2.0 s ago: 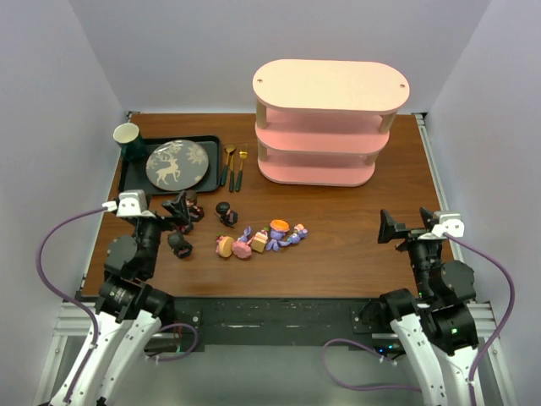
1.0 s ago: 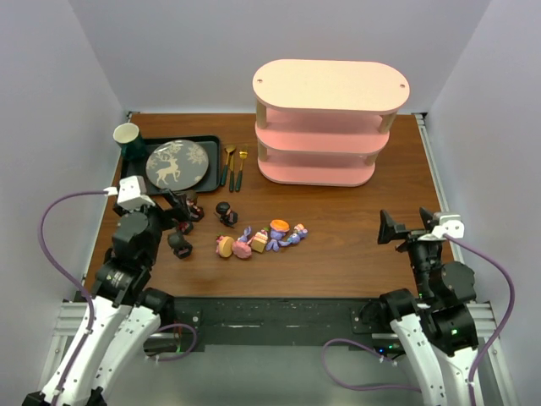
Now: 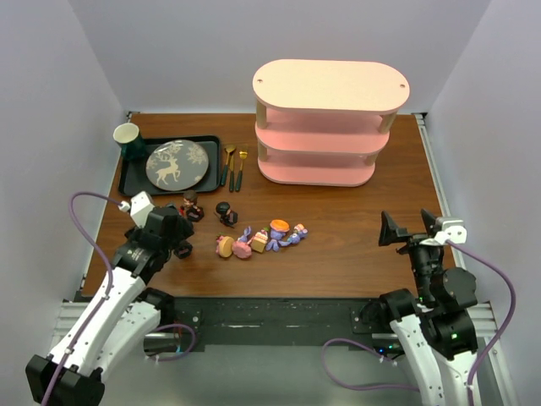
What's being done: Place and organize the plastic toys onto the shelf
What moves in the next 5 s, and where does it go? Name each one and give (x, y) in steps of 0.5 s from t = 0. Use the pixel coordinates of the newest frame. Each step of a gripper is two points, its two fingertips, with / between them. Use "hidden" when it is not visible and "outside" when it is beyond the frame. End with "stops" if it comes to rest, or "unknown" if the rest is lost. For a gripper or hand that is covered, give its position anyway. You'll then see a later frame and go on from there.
black figurine: (179, 244) (179, 244) (180, 244) (182, 243) (185, 240) (198, 222) (223, 210) (251, 207) (277, 205) (288, 212) (293, 214)
robot's left gripper: (157, 243)/(183, 226) (160, 241)/(186, 225) (165, 242)/(186, 230) (170, 240)/(184, 232) (173, 238)/(187, 232) (185, 217)/(200, 212) (222, 190)/(237, 188) (254, 184)/(270, 185) (268, 195)/(284, 197) (282, 201)/(298, 204) (286, 202)/(302, 204)
robot's right gripper: (384, 210)/(421, 207) (363, 214)/(396, 203) (364, 215)/(398, 203) (366, 214)/(401, 204) (368, 214)/(403, 204) (368, 214)/(403, 204) (368, 214)/(403, 204) (352, 210)/(382, 196) (316, 214)/(331, 215) (311, 212)/(315, 216) (308, 219)/(310, 222)

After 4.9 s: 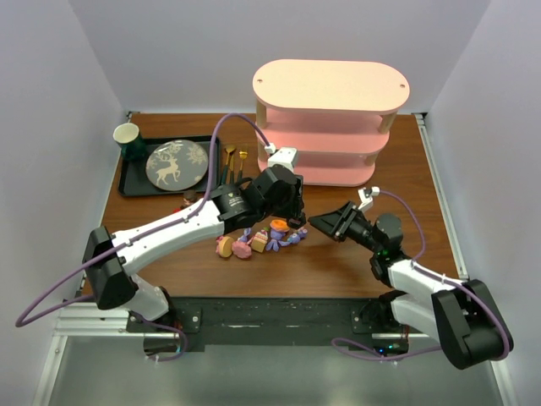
robot's left gripper: (286, 202)/(302, 205) (288, 203)/(304, 205) (287, 203)/(303, 206) (288, 204)/(304, 206) (290, 206)/(306, 209) (290, 205)/(306, 208) (290, 204)/(306, 207) (279, 201)/(308, 206) (275, 204)/(302, 211) (276, 206)/(303, 215) (279, 205)/(304, 216)

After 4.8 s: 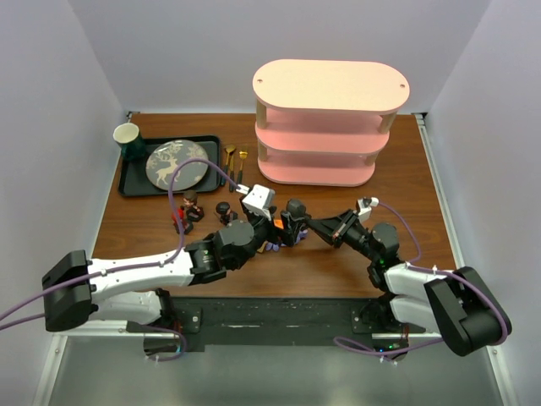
black figurine: (296, 213) (296, 213) (296, 213) (296, 213) (293, 212) (286, 201) (282, 186) (284, 177) (283, 174) (280, 170) (276, 166)
robot's left gripper: (277, 207)/(303, 218) (281, 206)/(304, 216) (284, 205)/(304, 212) (288, 207)/(301, 212) (286, 206)/(300, 210) (276, 195)/(290, 199) (278, 176)/(290, 180) (280, 169)/(292, 172) (279, 163)/(291, 166) (273, 162)/(285, 164) (268, 159)/(281, 161)
robot's right gripper: (307, 222)/(307, 222) (308, 222)/(308, 222) (308, 222)/(308, 222) (308, 221)/(308, 222) (308, 220)/(309, 226) (311, 221)/(318, 229) (318, 220)/(332, 224) (319, 225)/(335, 226) stops

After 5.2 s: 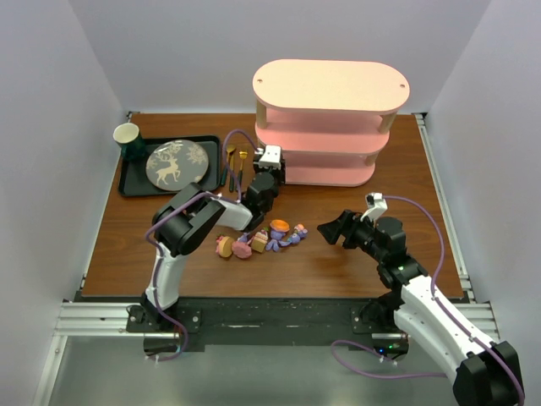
robot's left gripper: (268, 158)/(281, 159) (268, 157)/(281, 158) (268, 157)/(283, 158) (263, 161)/(284, 163) (250, 163)/(274, 164) (225, 171)/(251, 168) (176, 194)/(203, 188) (162, 212)/(188, 205) (165, 217)/(186, 213) (171, 217)/(184, 215) (172, 218)/(183, 216)
robot's right gripper: (318, 226)/(336, 227) (318, 227)/(336, 227) (318, 227)/(335, 228) (318, 227)/(335, 228) (318, 227)/(335, 228) (317, 235)/(335, 235) (319, 241)/(336, 240) (317, 242)/(333, 241) (314, 242)/(330, 242) stops

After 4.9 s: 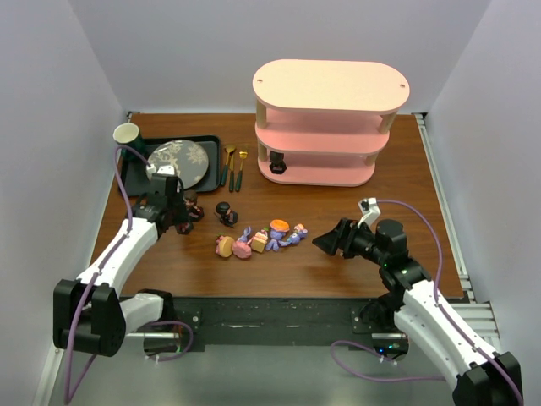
red-haired figurine: (181, 221) (184, 206) (193, 199) (253, 193) (290, 188) (303, 188) (305, 188) stops
brown-haired figurine: (193, 206) (196, 194) (204, 193) hidden (205, 194) stops
robot's left gripper: (172, 217)/(183, 215) (173, 206)/(184, 204) (182, 195)/(193, 194) (241, 187)/(252, 188) (288, 182)/(298, 184) (295, 185)/(305, 186) stops
robot's right gripper: (313, 240)/(328, 240) (313, 241)/(328, 241) (313, 243)/(329, 243) (315, 242)/(330, 241) (322, 236)/(339, 238) (318, 223)/(327, 227) (317, 209)/(322, 212) (313, 201)/(316, 204) (312, 201)/(315, 203) stops

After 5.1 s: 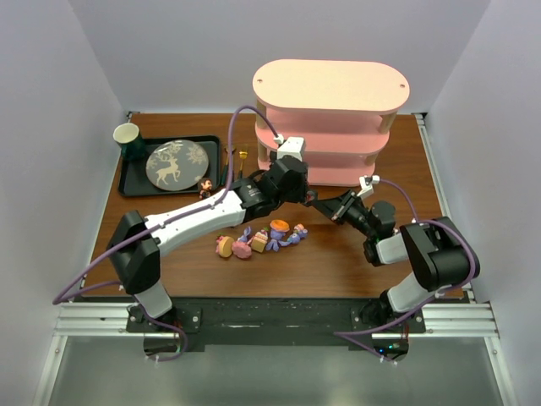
robot's left gripper: (296, 186)/(307, 188) (289, 192)/(310, 194) (277, 195)/(302, 198) (285, 185)/(305, 189) (288, 186)/(304, 189) (290, 189)/(305, 191) (291, 186)/(308, 189) (294, 183)/(307, 185) (296, 183)/(305, 185) (294, 184)/(303, 186) (298, 174)/(308, 177)
robot's right gripper: (312, 201)/(312, 201) (311, 205)/(311, 205) (311, 205)/(311, 205) (311, 205)/(311, 205) (311, 203)/(311, 203) (312, 201)/(312, 201) (312, 199)/(313, 200) (312, 199)/(313, 200) (312, 200)/(313, 200) (311, 199)/(317, 204) (319, 204)/(331, 209)

